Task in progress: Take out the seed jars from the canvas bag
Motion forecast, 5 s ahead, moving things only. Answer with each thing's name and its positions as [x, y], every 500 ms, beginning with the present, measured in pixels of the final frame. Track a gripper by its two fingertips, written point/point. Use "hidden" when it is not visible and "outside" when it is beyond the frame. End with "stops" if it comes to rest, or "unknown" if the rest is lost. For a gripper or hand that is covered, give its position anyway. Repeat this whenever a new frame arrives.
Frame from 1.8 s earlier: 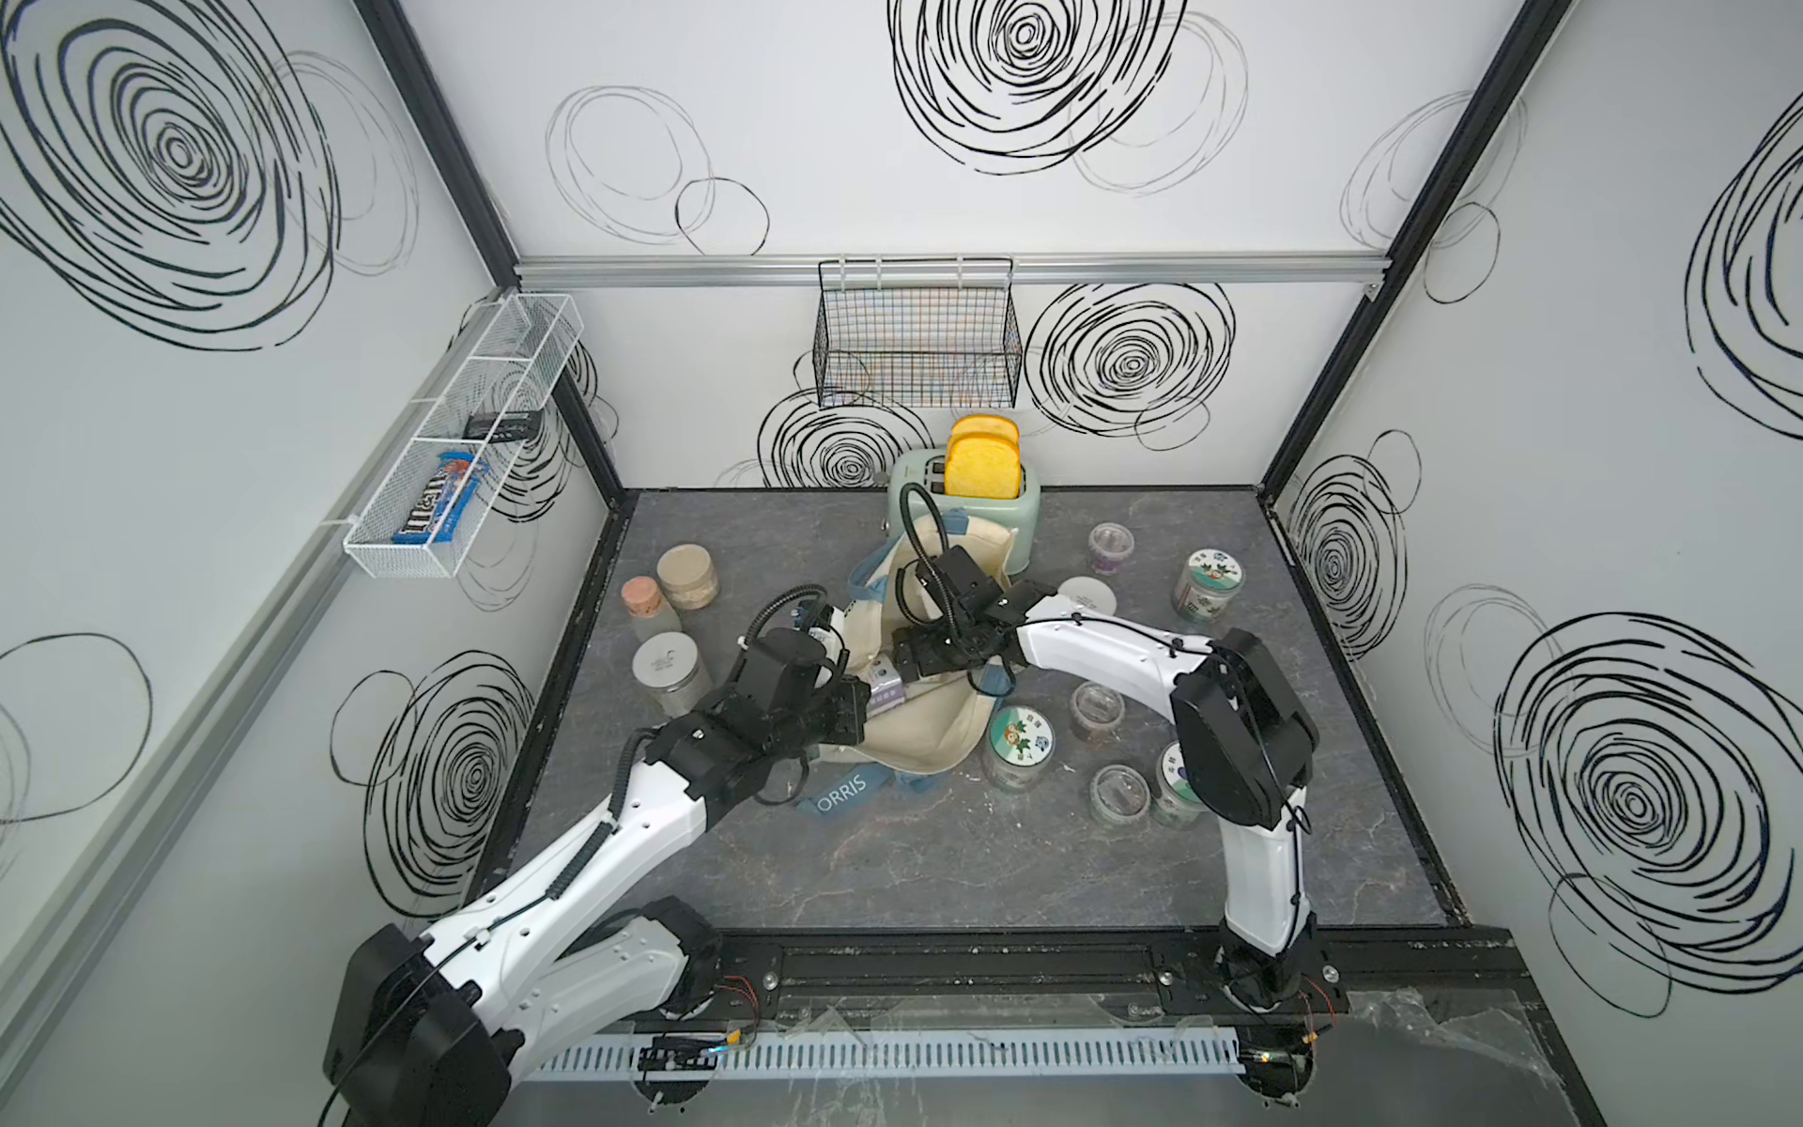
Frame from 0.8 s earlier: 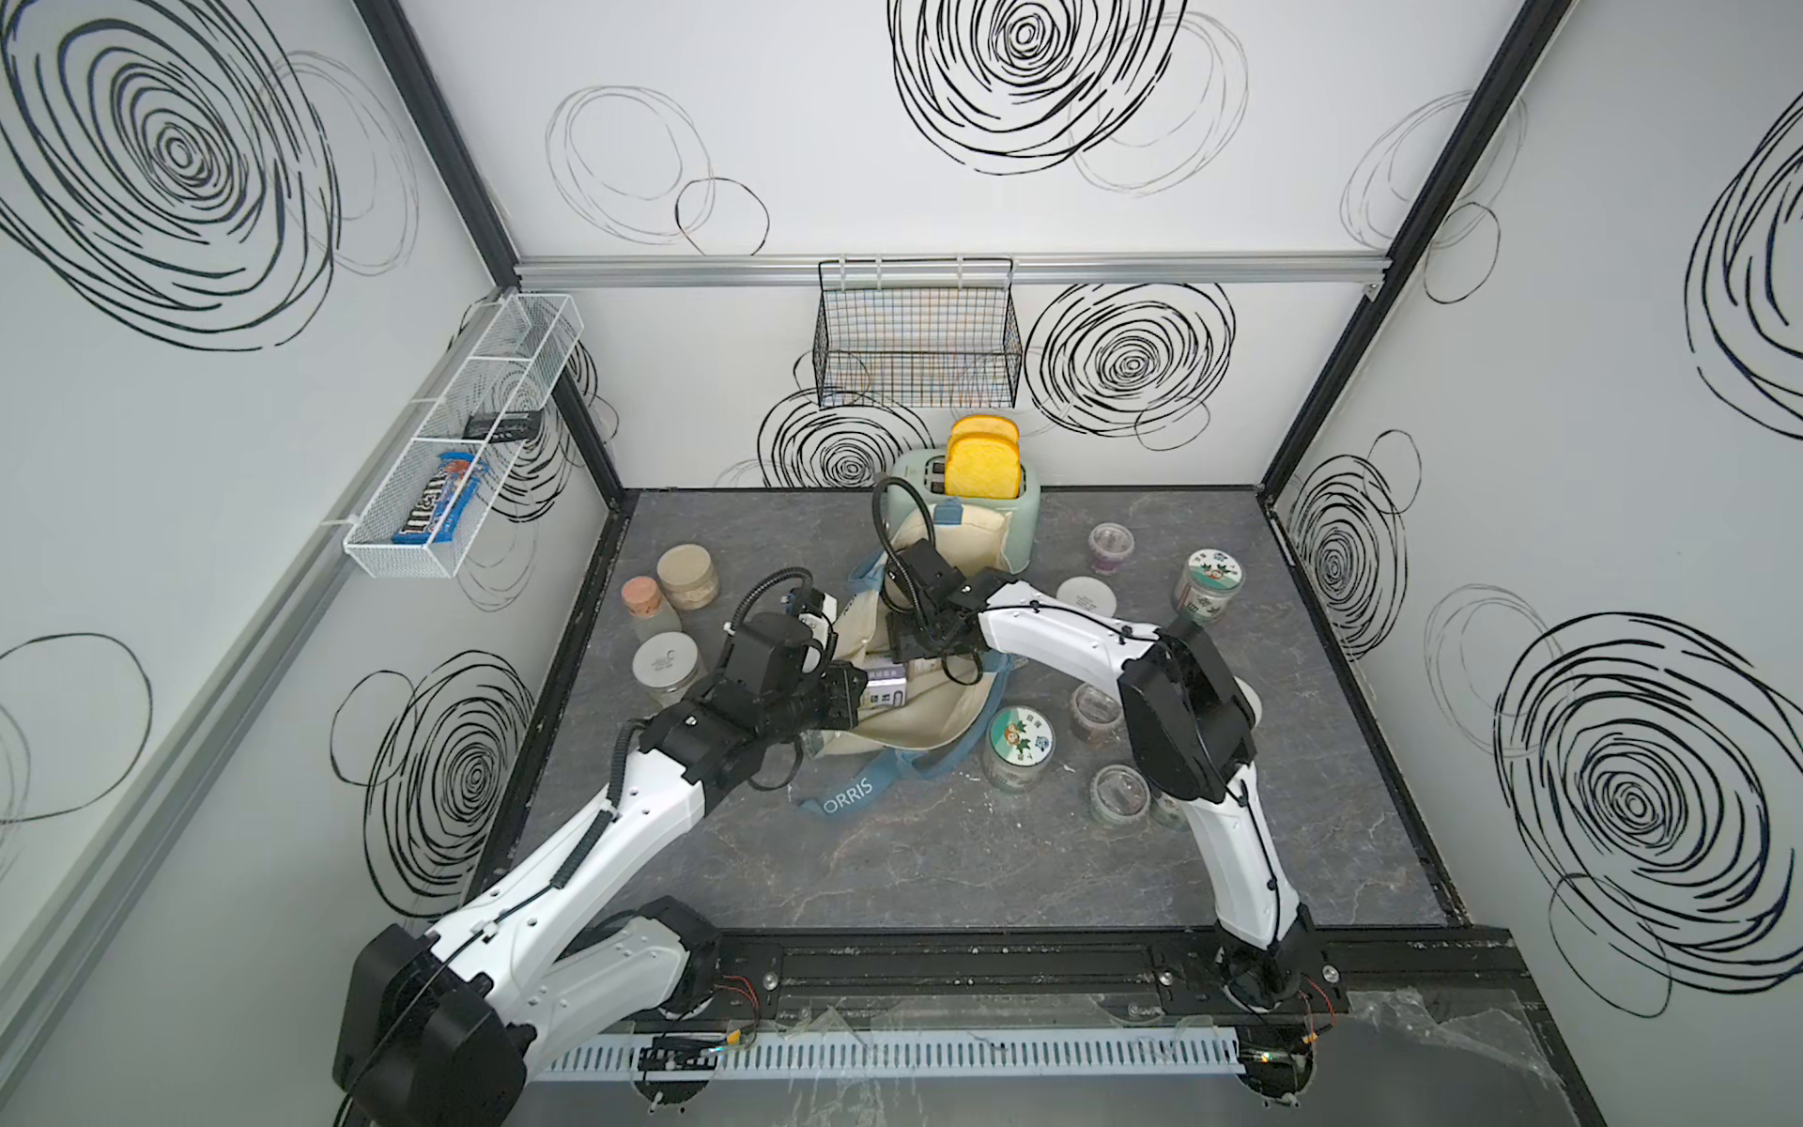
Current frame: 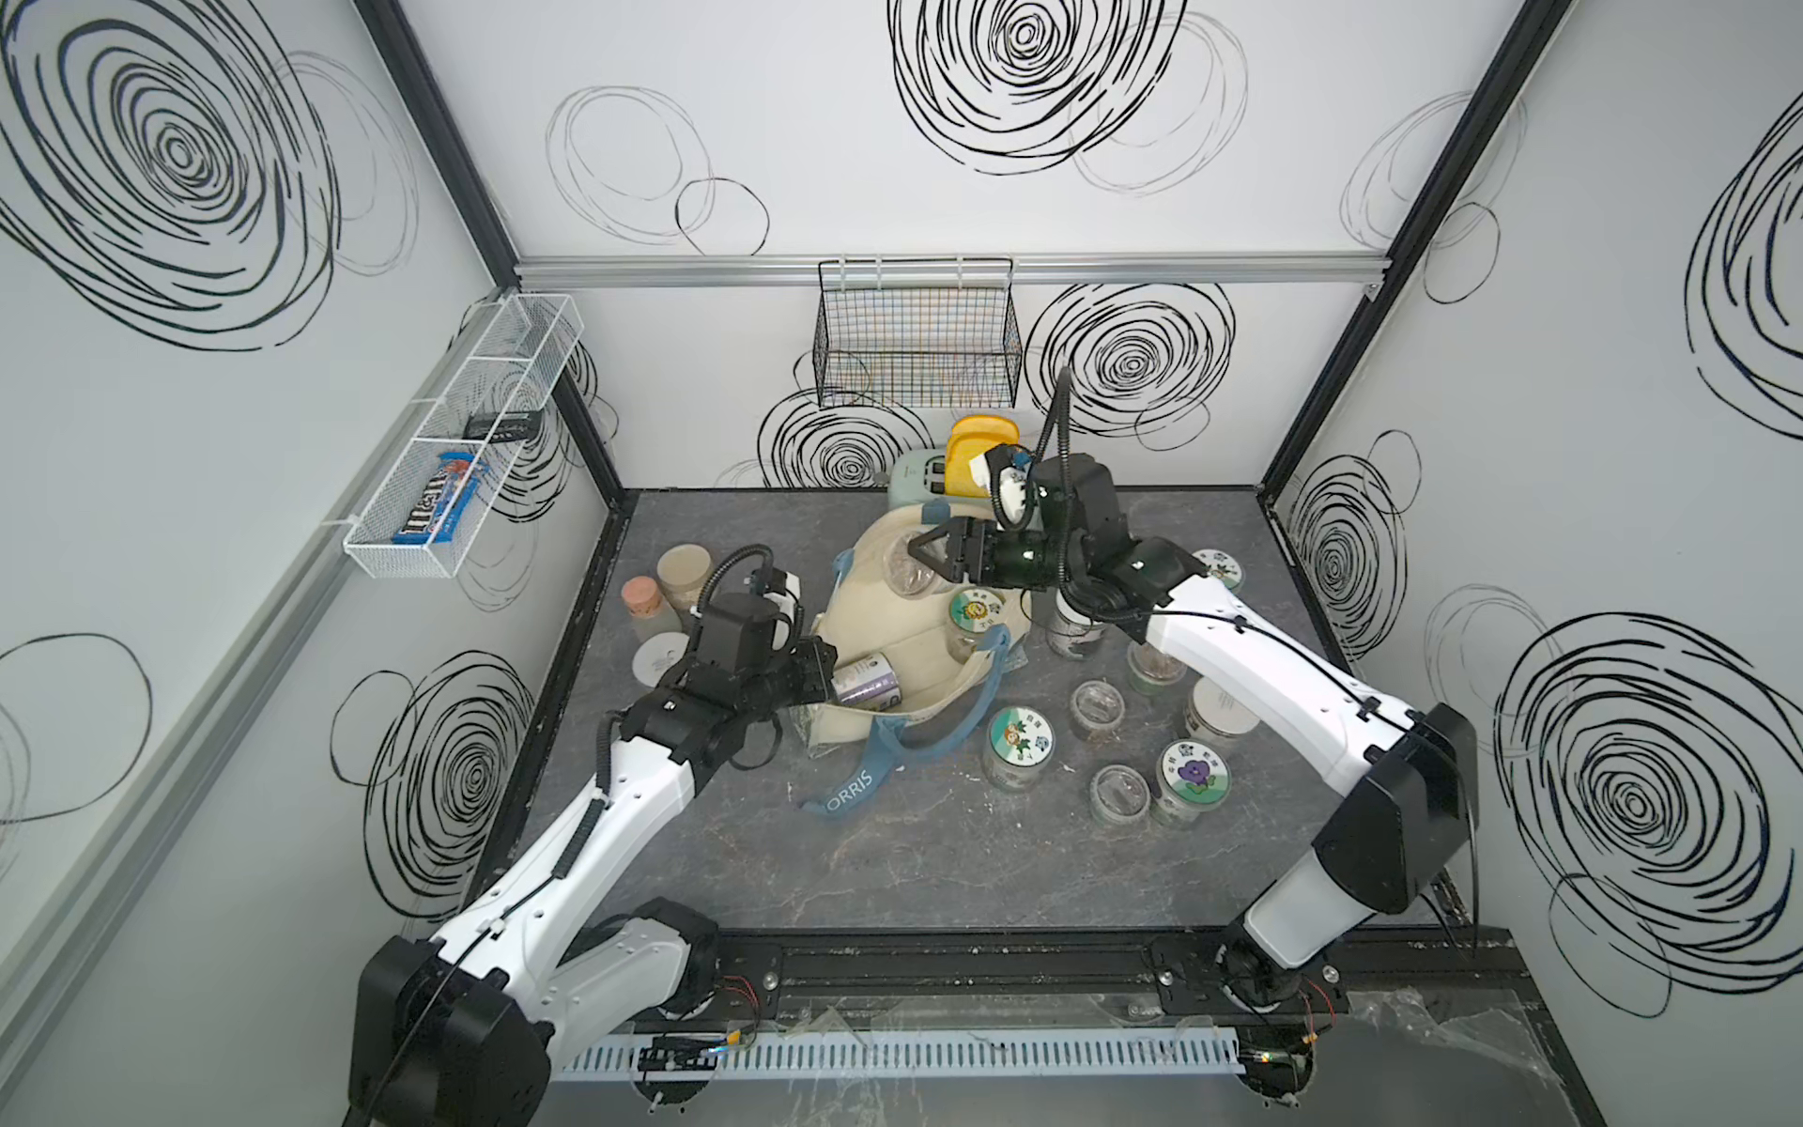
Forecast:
cream canvas bag with blue handles: [901, 631] [887, 611] [892, 598] [893, 594] [893, 594] [893, 594] [889, 602] [888, 619] [893, 644] [899, 663] [899, 666]
clear jar of brown seeds: [913, 569] [927, 654] [880, 758] [840, 817] [824, 834] [847, 824] stops
robot's left gripper: [825, 654]/[834, 652] [774, 590]/[783, 587] [768, 529]/[776, 525] [780, 522]/[788, 519] [780, 528]/[787, 525] [784, 531]/[791, 528] [797, 559]/[804, 557] [794, 596]/[803, 594] [776, 625]/[837, 619] [807, 651]/[815, 650] [810, 655]/[816, 654]
robot's right gripper: [912, 548]/[944, 554] [930, 645]/[953, 650] [864, 773]/[897, 767] [830, 823]/[866, 815] [808, 823]/[850, 816] [833, 812]/[886, 808] [856, 683]/[897, 668] [867, 622]/[893, 617] [893, 725]/[917, 716] [877, 708]/[915, 695] [852, 673]/[891, 623]

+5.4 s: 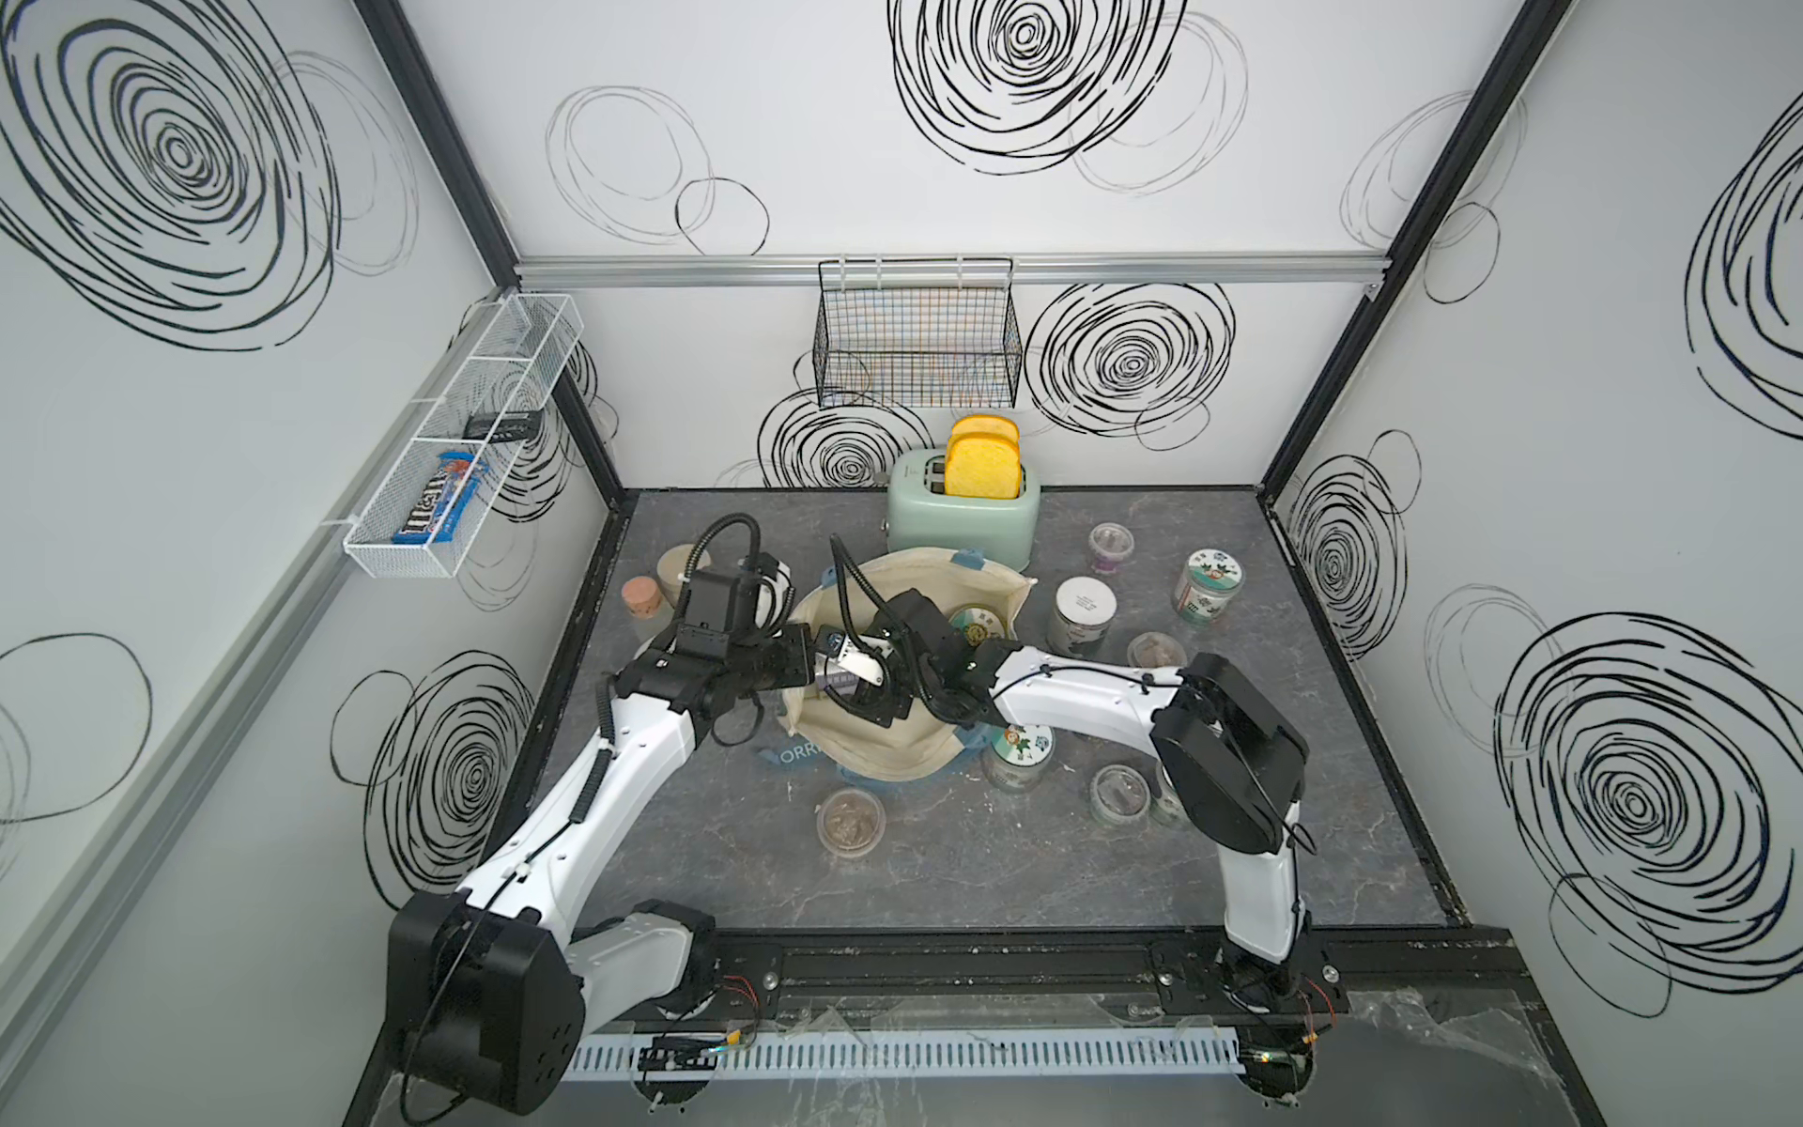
cream canvas bag with blue handles: [899, 662] [887, 665] [886, 659] [885, 653] [885, 651] [885, 651] [885, 651] [888, 641] [889, 618] [887, 603] [887, 603]
purple-labelled jar with silver lid: [842, 665] [834, 668] [832, 668] [831, 667] [841, 653] [875, 630] [922, 632] [949, 660] [947, 655] [934, 692] [937, 782]
robot's left gripper: [812, 649]/[817, 648] [794, 647]/[799, 645] [793, 627]/[798, 625] [794, 620]/[798, 618] [797, 618]/[801, 616] [799, 618]/[803, 616] [798, 616]/[804, 614] [800, 614]/[807, 611] [782, 608]/[825, 590] stops
robot's right gripper: [844, 699]/[863, 640] [832, 687]/[846, 620] [843, 694]/[857, 628] [824, 699]/[835, 634] [842, 695]/[856, 645] [861, 650]/[887, 599] [907, 665]/[917, 607] [955, 713]/[928, 656] [951, 696]/[926, 642] [912, 690]/[928, 699] [905, 761]/[943, 787]

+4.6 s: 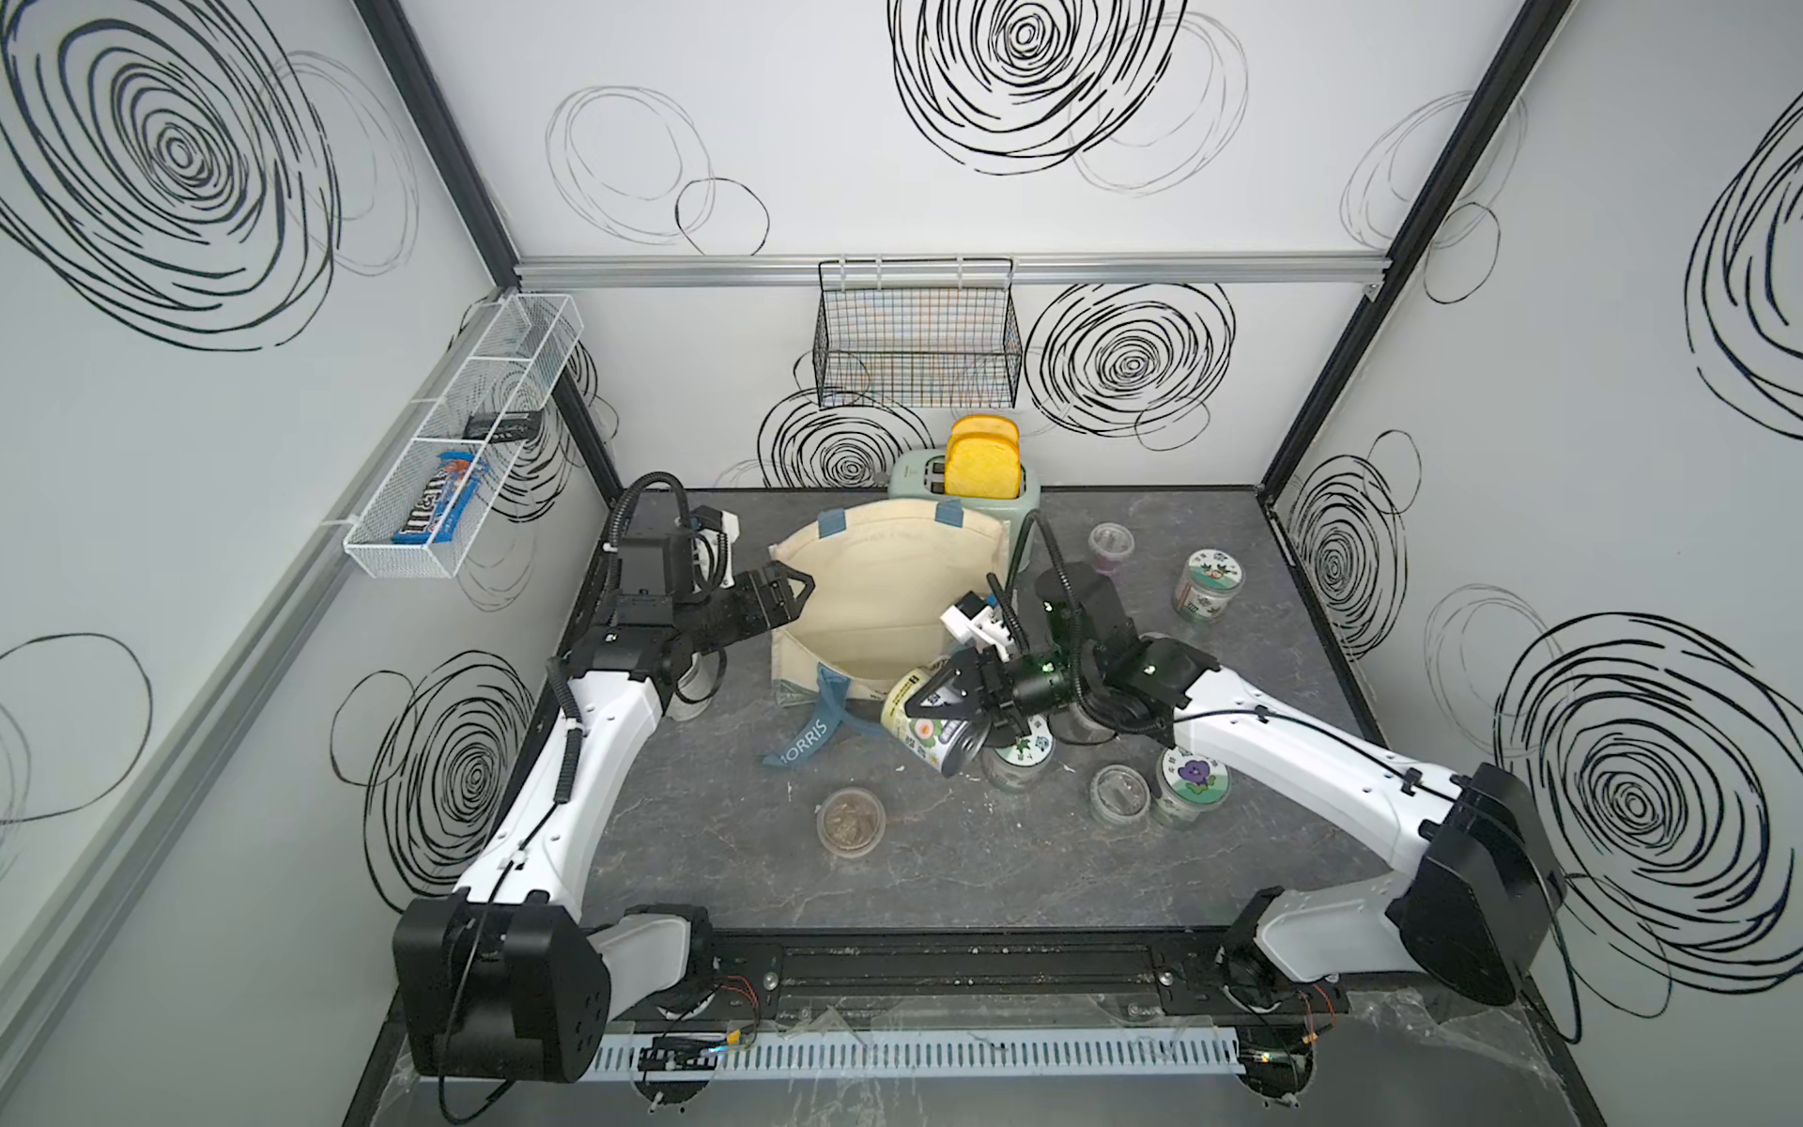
cream canvas bag with blue handles: [887, 603] [887, 603] [893, 637] [893, 631] [896, 607] [894, 591] [890, 594] [902, 619] [913, 643] [929, 636] [937, 626]
purple-labelled jar with silver lid: [933, 721] [938, 797] [997, 854] [992, 828] [965, 818] stops
seed jar with green picture lid: hidden hidden [966, 620] hidden hidden hidden hidden hidden hidden [1003, 654] [1003, 652]
robot's left gripper: [766, 601]/[812, 583] [768, 613]/[813, 595] [768, 619]/[812, 600] [769, 618]/[812, 599] [769, 618]/[812, 600] [775, 595]/[828, 583] [756, 527]/[815, 515] [802, 562]/[815, 561] [824, 622]/[829, 622] [839, 634]/[845, 634] [844, 620]/[851, 620]
robot's right gripper: [909, 710]/[929, 732] [900, 798]/[946, 812] [963, 883]/[1014, 857] [961, 860]/[1012, 825] [922, 832]/[984, 794] [923, 774]/[984, 747] [892, 567]/[946, 558] [919, 618]/[954, 610] [970, 671]/[1009, 662] [957, 622]/[1025, 611] [977, 634]/[1044, 624]

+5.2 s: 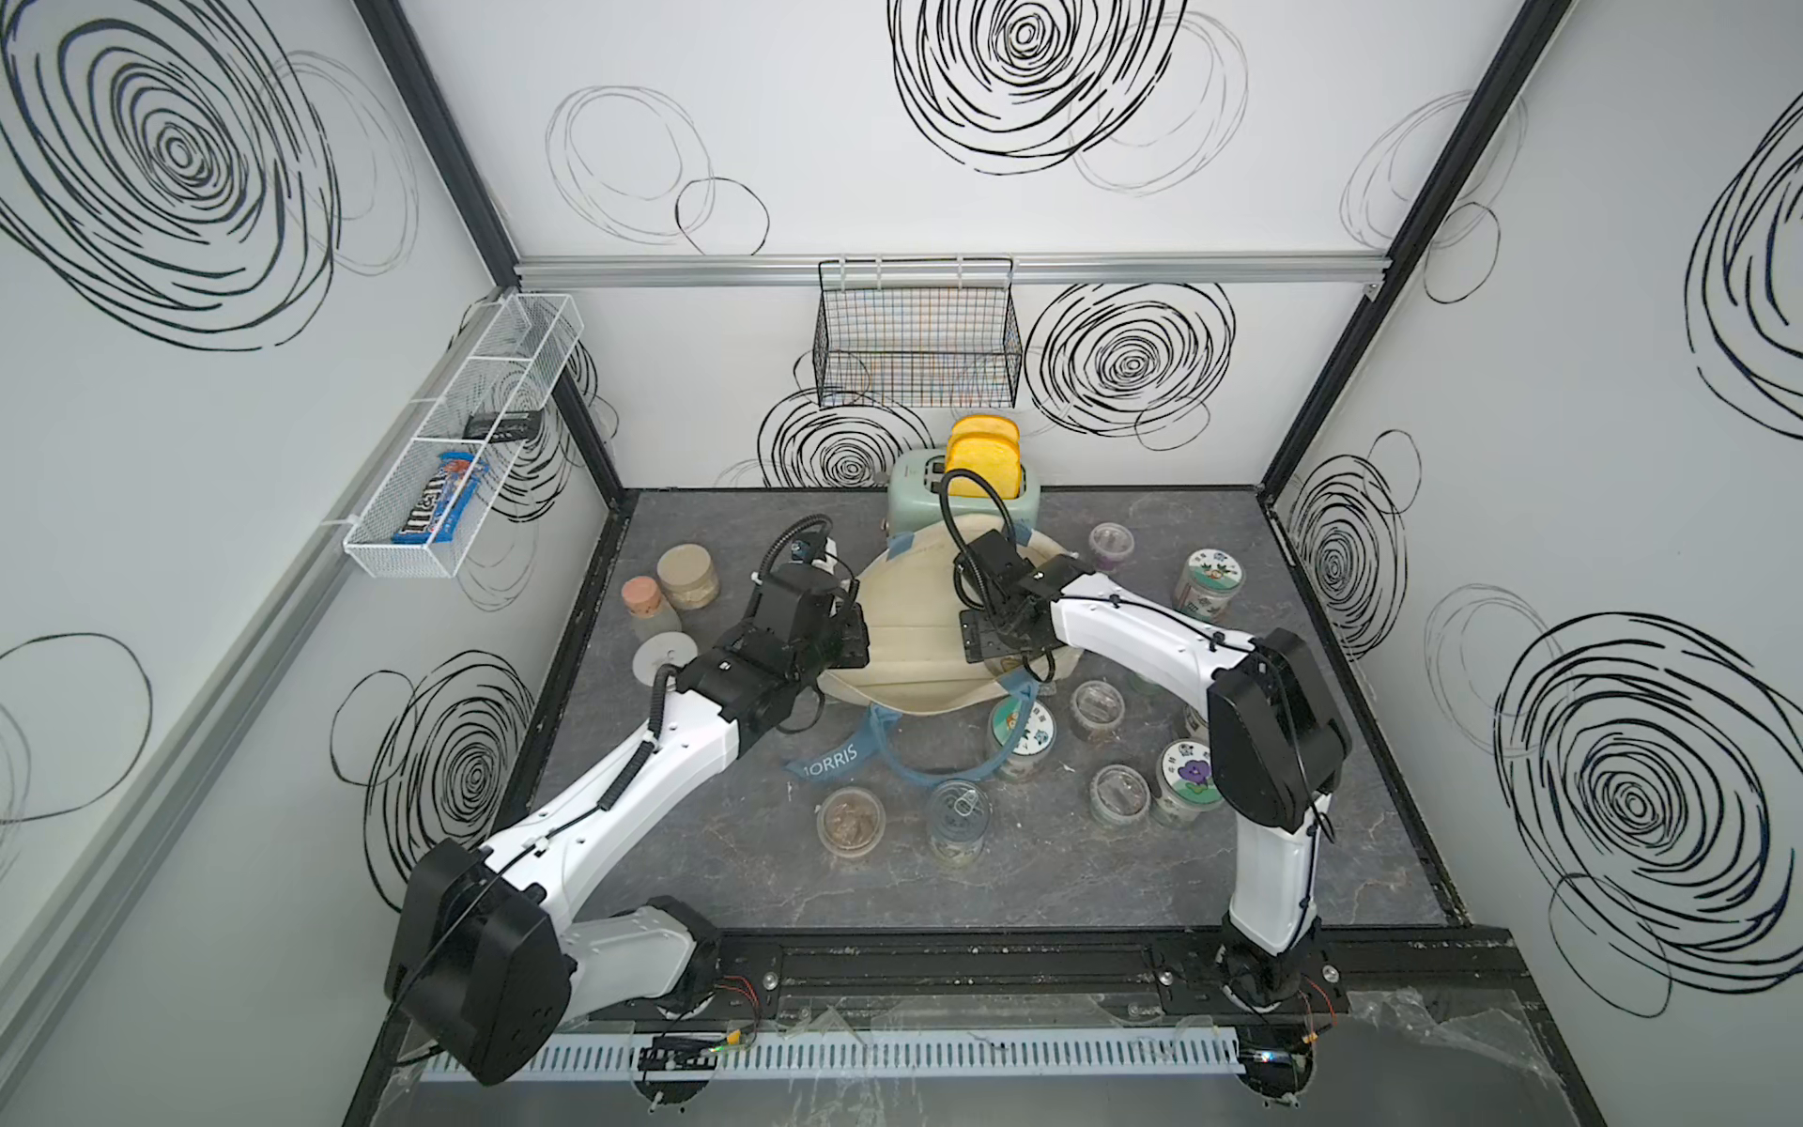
seed jar with green picture lid: [1003, 651] [1003, 654] [1003, 654] [1009, 654] [1009, 654] [1020, 648] [1015, 646] [1005, 641] [1002, 641] [988, 635] [957, 618]
robot's left gripper: [850, 615]/[857, 614] [853, 616]/[860, 616] [856, 622]/[864, 622] [868, 652]/[876, 653] [867, 651]/[876, 651] [858, 619]/[867, 618] [865, 622]/[878, 622] [782, 547]/[856, 542] [864, 566]/[920, 583] [866, 587]/[875, 590] [852, 593]/[861, 596]
robot's right gripper: [980, 642]/[1046, 633] [912, 642]/[973, 628] [955, 640]/[1020, 628] [970, 652]/[1035, 642] [978, 632]/[1046, 620] [1000, 644]/[1066, 632] [972, 641]/[1032, 626] [950, 604]/[1012, 588] [970, 624]/[1037, 615] [976, 643]/[1042, 633] [954, 630]/[1017, 614]

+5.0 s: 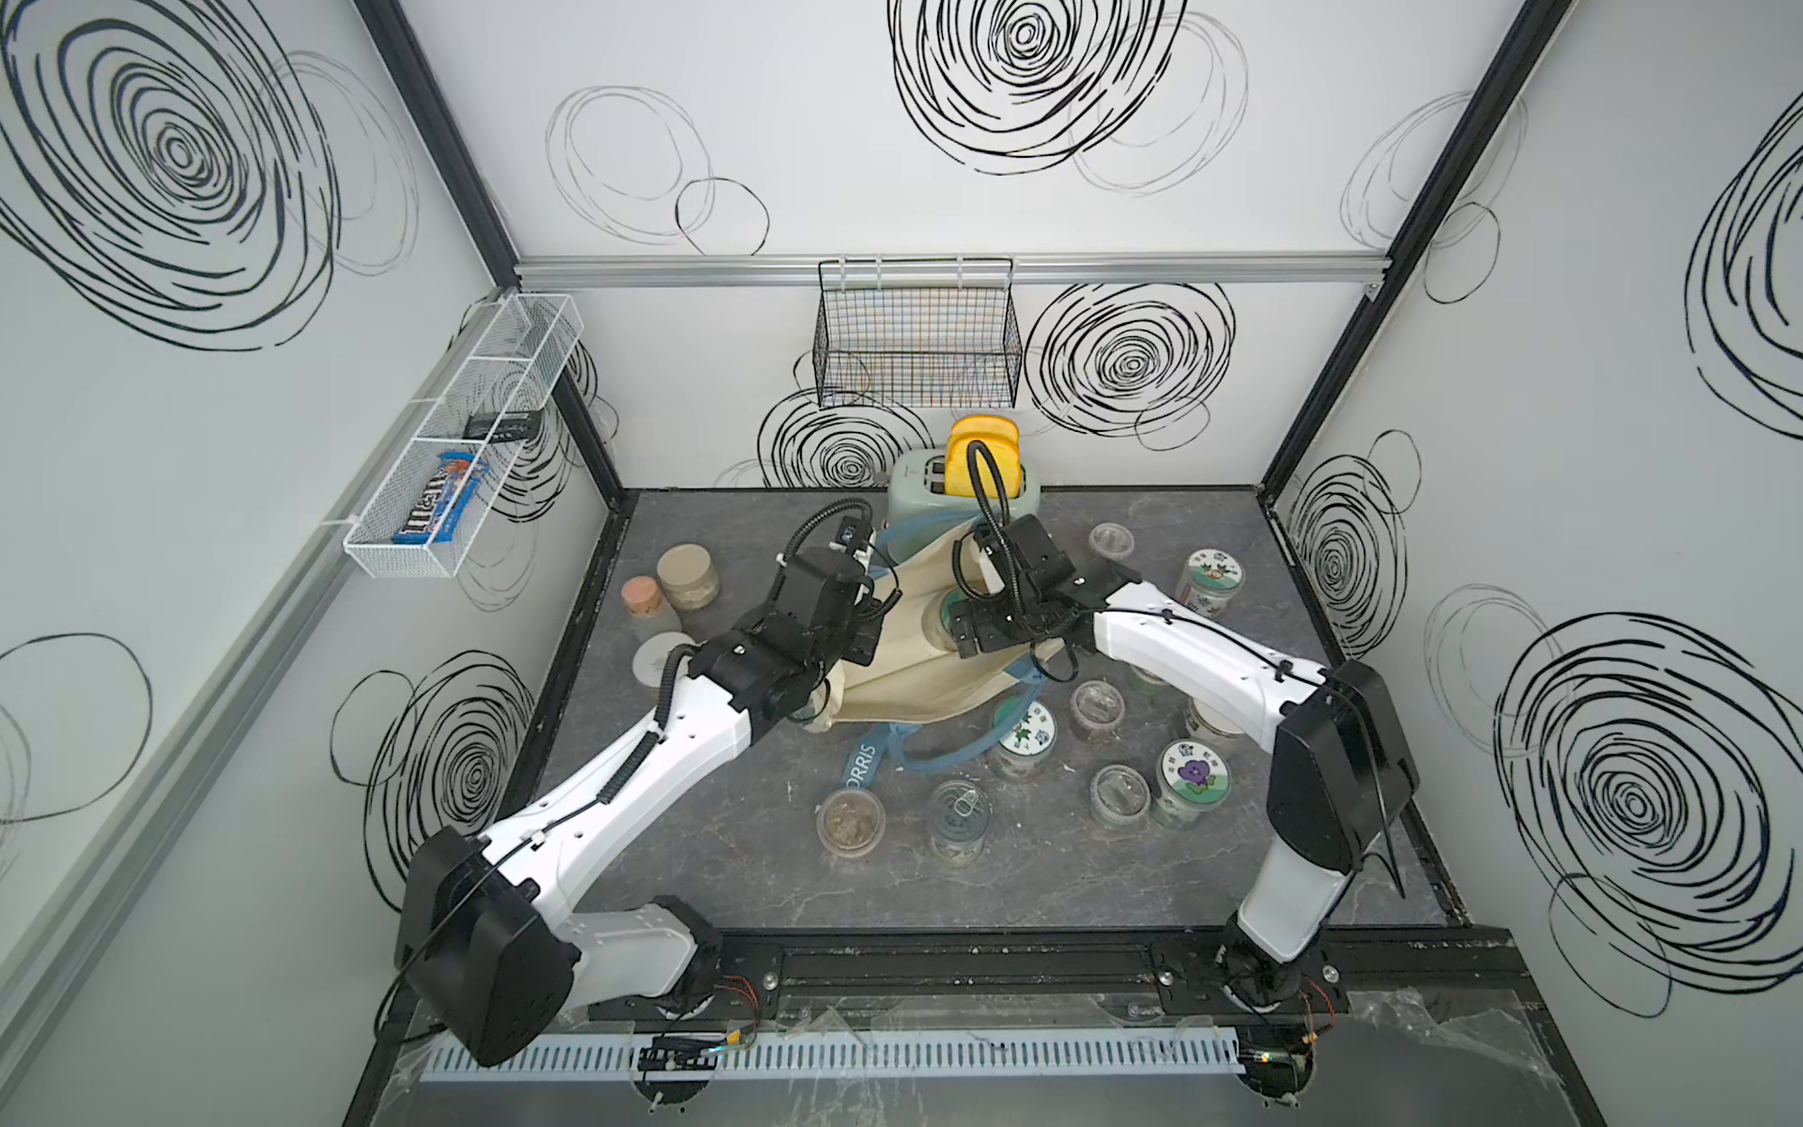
cream canvas bag with blue handles: [924, 634] [918, 634] [916, 634] [911, 631] [906, 611] [885, 602] [812, 592] stops
seed jar with green picture lid: [955, 617] [961, 623] [961, 625] [958, 625] [953, 586] [963, 550] [1028, 569] [1016, 610] [1003, 618] stops
robot's left gripper: [854, 594]/[862, 597] [861, 603]/[870, 606] [864, 607]/[872, 610] [862, 606]/[870, 609] [844, 569]/[853, 570] [783, 564]/[792, 563] [718, 579]/[727, 576] [730, 585]/[737, 582] [743, 574]/[756, 568] [737, 549]/[790, 529] [721, 561]/[785, 539]
robot's right gripper: [954, 629]/[1017, 613] [942, 622]/[1001, 603] [943, 623]/[1001, 604] [935, 634]/[989, 616] [925, 593]/[976, 577] [945, 567]/[992, 548] [1005, 581]/[1057, 574] [986, 627]/[1038, 619] [968, 631]/[1020, 622] [971, 598]/[1032, 590] [992, 611]/[1052, 605]

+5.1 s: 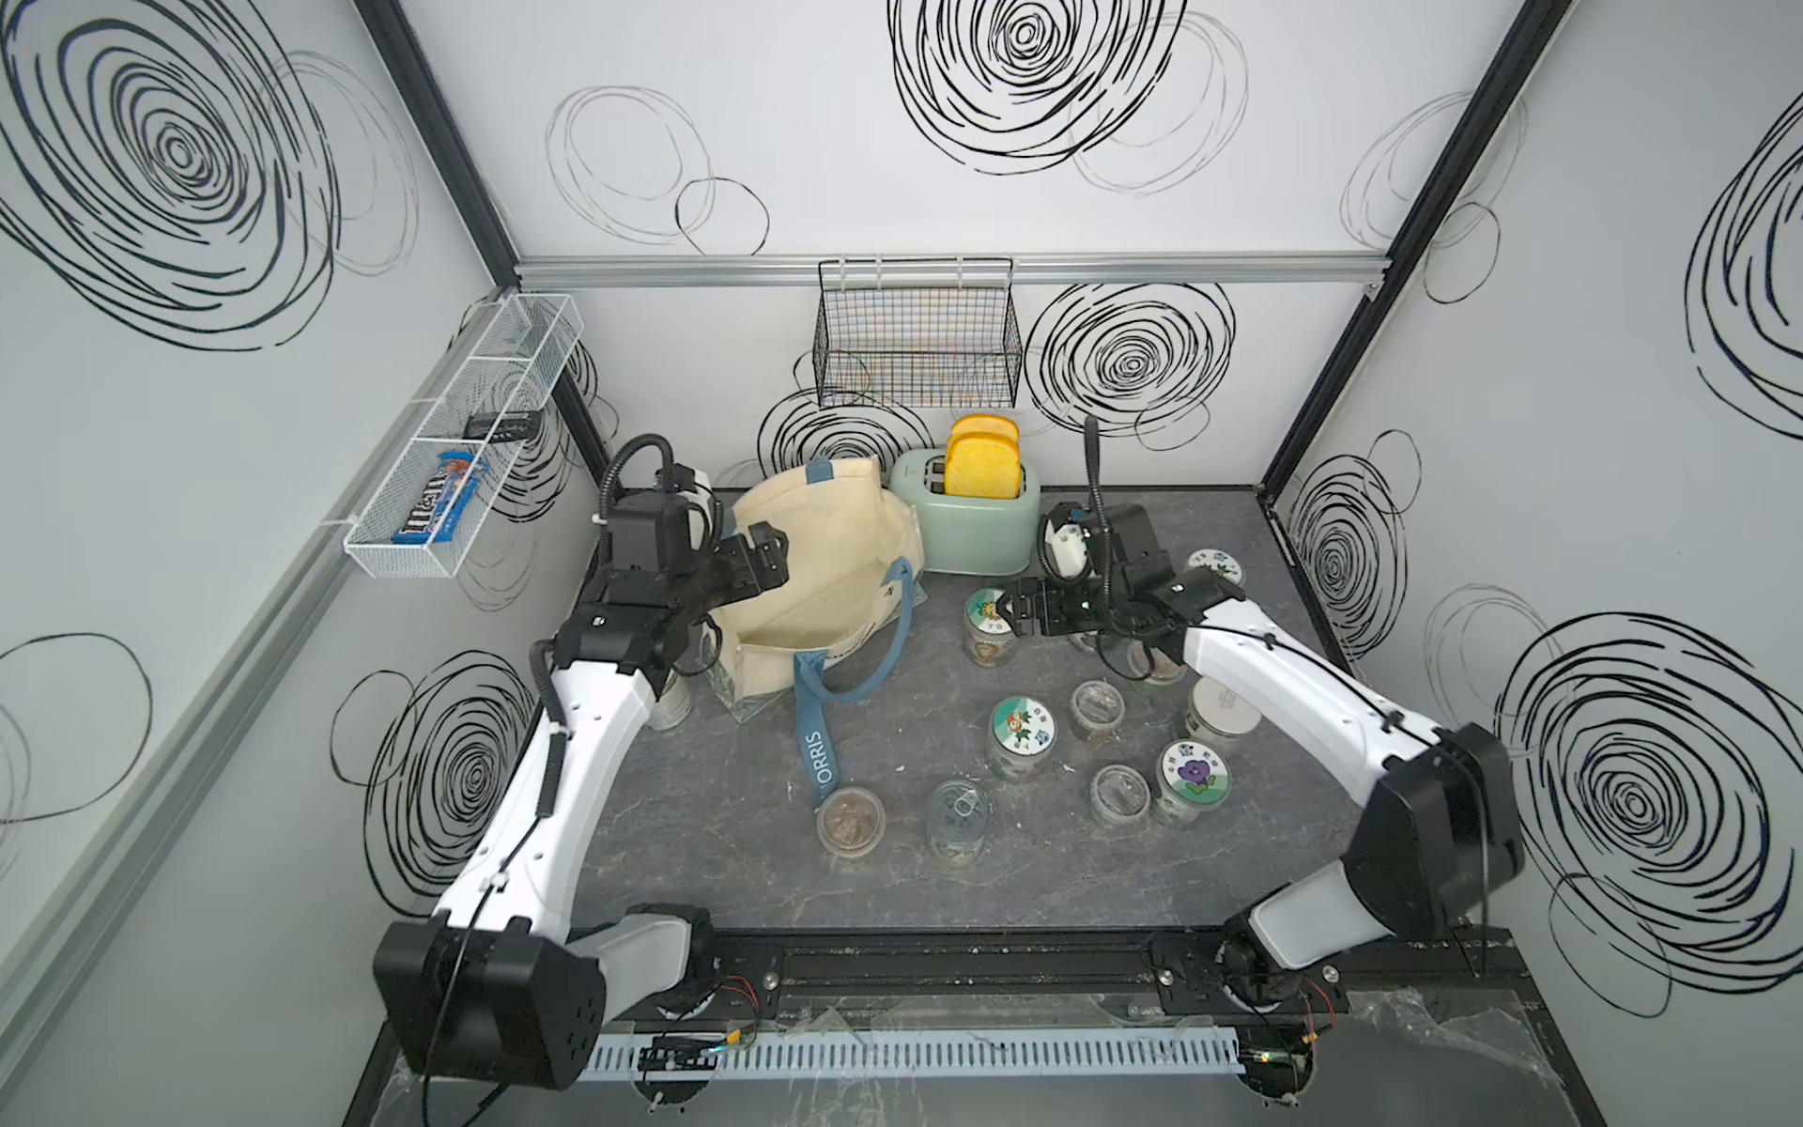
cream canvas bag with blue handles: [814, 580] [811, 580] [808, 580] [809, 580] [826, 590] [842, 599] stops
robot's left gripper: [720, 559]/[786, 539] [685, 562]/[758, 545] [633, 602]/[706, 568] [607, 683]/[664, 630] [727, 664]/[789, 632] [785, 614]/[843, 587] [670, 615]/[730, 578] [607, 654]/[660, 607] [650, 649]/[714, 625] [698, 646]/[766, 642] [708, 637]/[776, 640]
robot's right gripper: [997, 608]/[1057, 601] [1073, 602]/[1136, 584] [1150, 625]/[1220, 606] [1129, 625]/[1202, 621] [1168, 607]/[1236, 617] [1224, 595]/[1291, 620] [1234, 623]/[1303, 649] [1203, 645]/[1270, 670] [1180, 637]/[1250, 650] [1165, 635]/[1236, 639] [1155, 626]/[1222, 625]

